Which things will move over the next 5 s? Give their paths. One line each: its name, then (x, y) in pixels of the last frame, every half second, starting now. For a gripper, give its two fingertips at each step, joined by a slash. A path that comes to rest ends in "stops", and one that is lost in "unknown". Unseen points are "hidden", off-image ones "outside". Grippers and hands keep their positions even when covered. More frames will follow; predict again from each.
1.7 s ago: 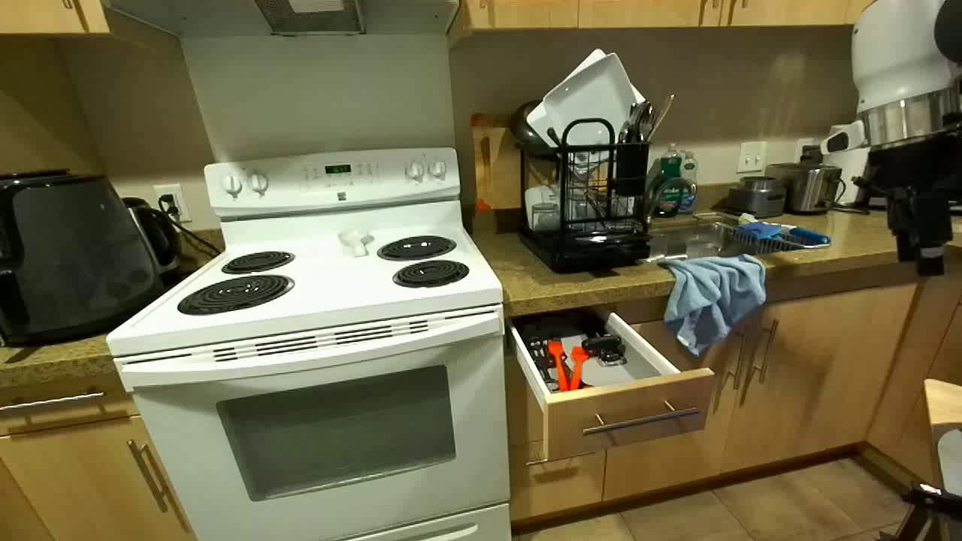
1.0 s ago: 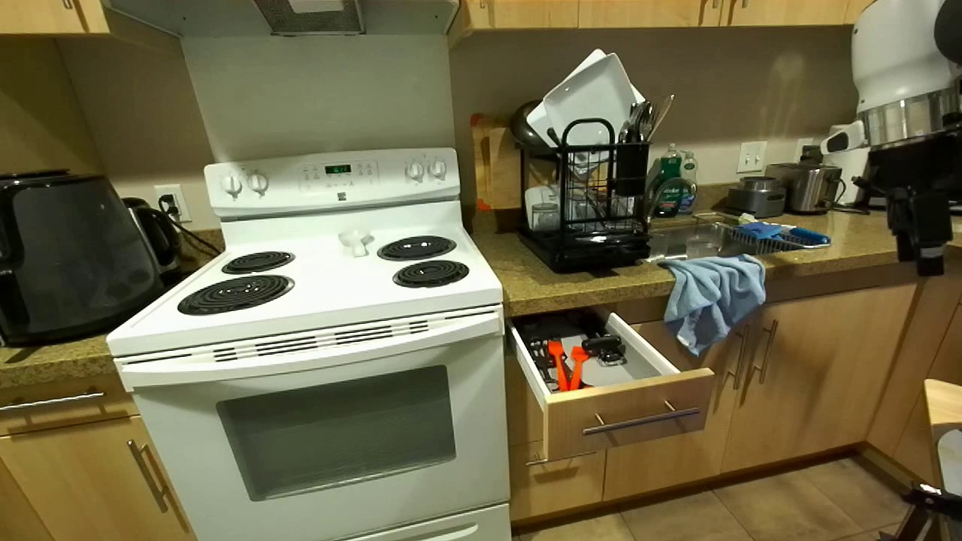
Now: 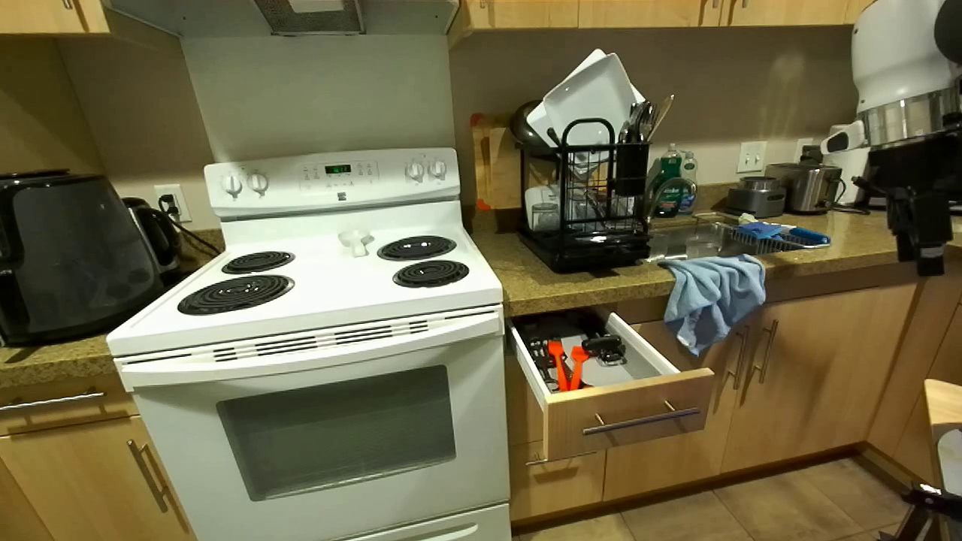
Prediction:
gripper: (912, 261)/(930, 275) (912, 261)/(930, 275) (912, 261)/(930, 275) (891, 263)/(911, 279) (818, 266)/(845, 289) (772, 285)/(810, 313) (749, 312)/(794, 348) (718, 310)/(768, 349) (670, 268)/(719, 305) (608, 262)/(660, 294) (564, 290)/(617, 310)

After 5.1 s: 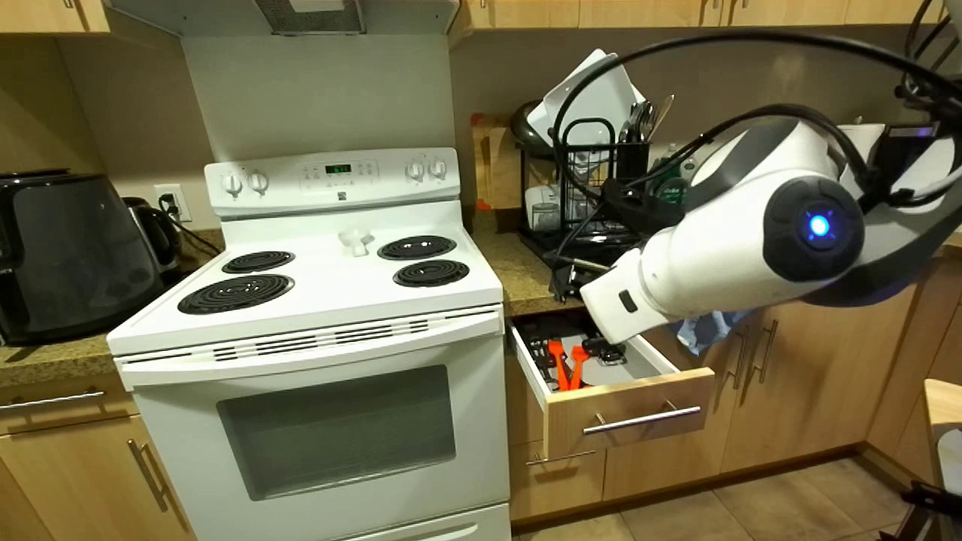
gripper: (559, 293)/(611, 311) (562, 327)/(610, 335) (601, 340)/(646, 354) (621, 344)/(661, 356) (639, 365)/(678, 372) (654, 379)/(694, 383) (664, 386)/(688, 387) (675, 393)/(680, 393) (666, 392)/(667, 392) (638, 393)/(638, 393) (621, 397)/(622, 397)

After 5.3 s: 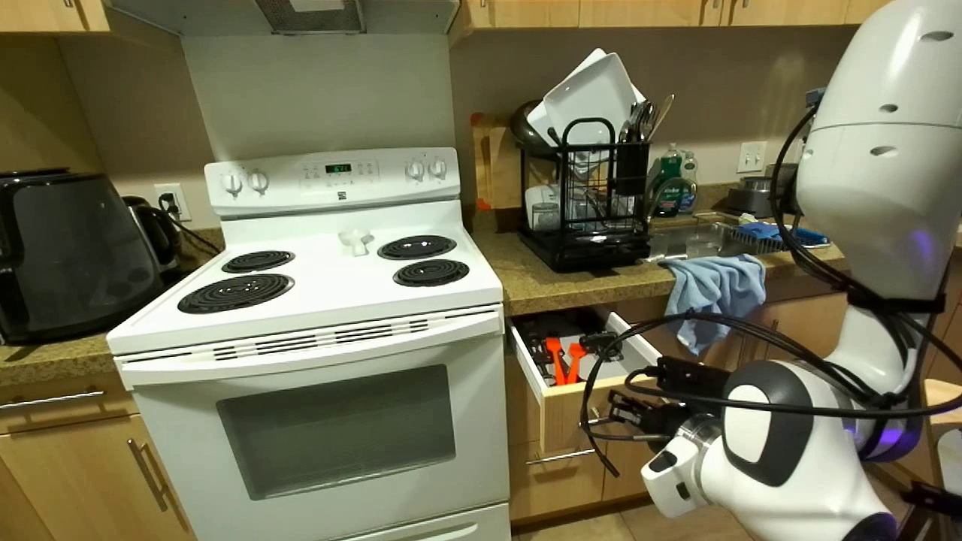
wooden drawer with metal handle: (606, 382) (601, 374) (596, 367) (590, 360) stops
gripper: (611, 396)/(611, 396) (588, 381)/(588, 381) (582, 370)/(582, 370) (579, 359)/(579, 360) (576, 354)/(576, 355) (567, 354)/(579, 366) (566, 354)/(598, 374) (589, 344)/(611, 349) (596, 351)/(597, 351) (592, 363)/(592, 363) (580, 360)/(580, 360)

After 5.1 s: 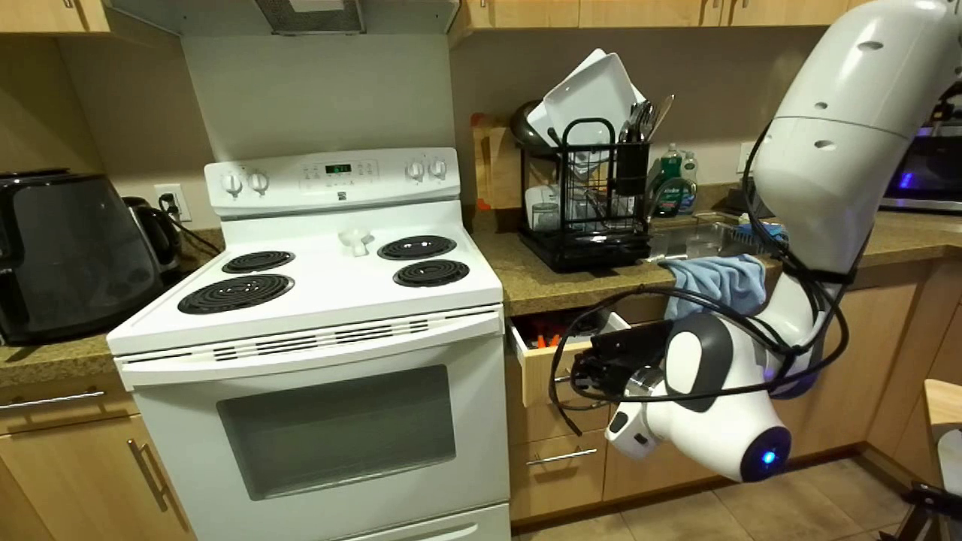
wooden drawer with metal handle: (586, 356) (586, 356) (584, 354) (582, 351) (580, 349) (577, 346) (575, 343) (570, 339) stops
gripper: (576, 359)/(577, 359) (573, 360)/(573, 360) (572, 356)/(572, 356) (576, 351)/(576, 351) (575, 349)/(576, 349) (572, 344)/(572, 344) (569, 336)/(570, 336) (577, 322)/(577, 322) (585, 310)/(585, 310) (586, 326)/(587, 326) (593, 361)/(594, 360)

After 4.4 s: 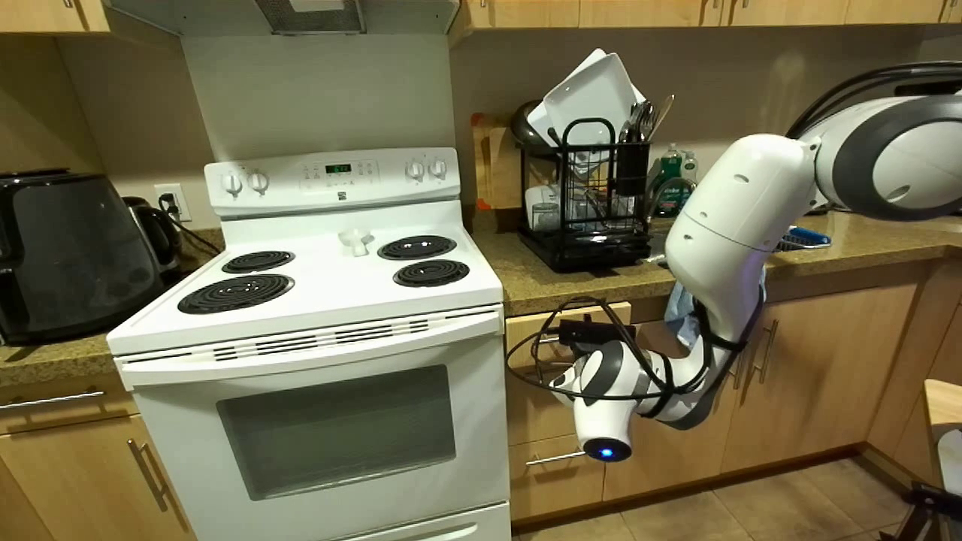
gripper: (585, 317)/(586, 317) (591, 357)/(591, 357) (592, 356)/(604, 357) (590, 357)/(606, 358) (582, 363)/(618, 365) (597, 379)/(616, 379) (612, 386)/(612, 386) (634, 369)/(634, 368) (650, 350)/(650, 350) (654, 327)/(655, 327) (642, 303)/(642, 303)

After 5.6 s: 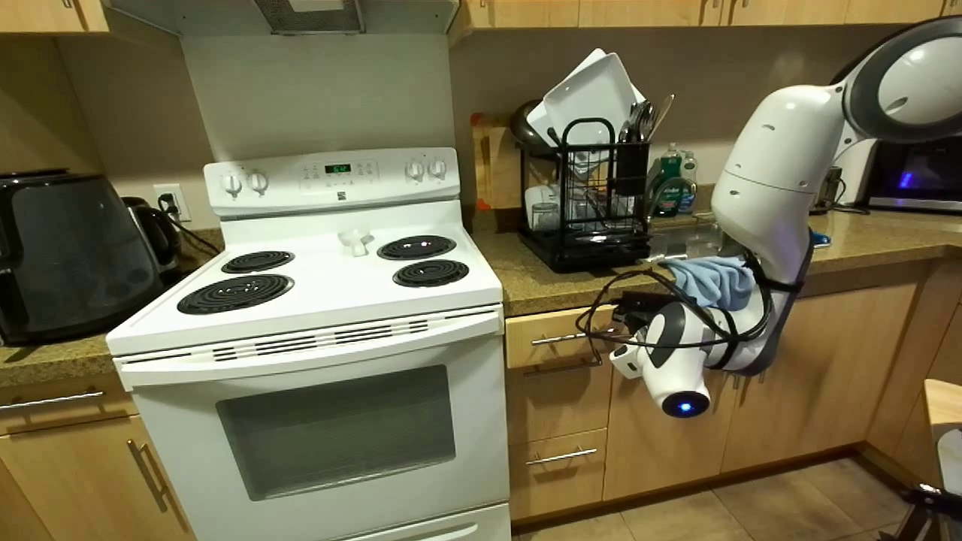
gripper: (631, 297)/(631, 298) (606, 289)/(606, 289) (593, 299)/(594, 299) (593, 317)/(594, 317) (598, 320)/(598, 320) (601, 326)/(601, 326) (608, 335)/(608, 335) (616, 332)/(616, 332) (616, 328)/(617, 328) (632, 333)/(632, 333) (652, 336)/(652, 336)

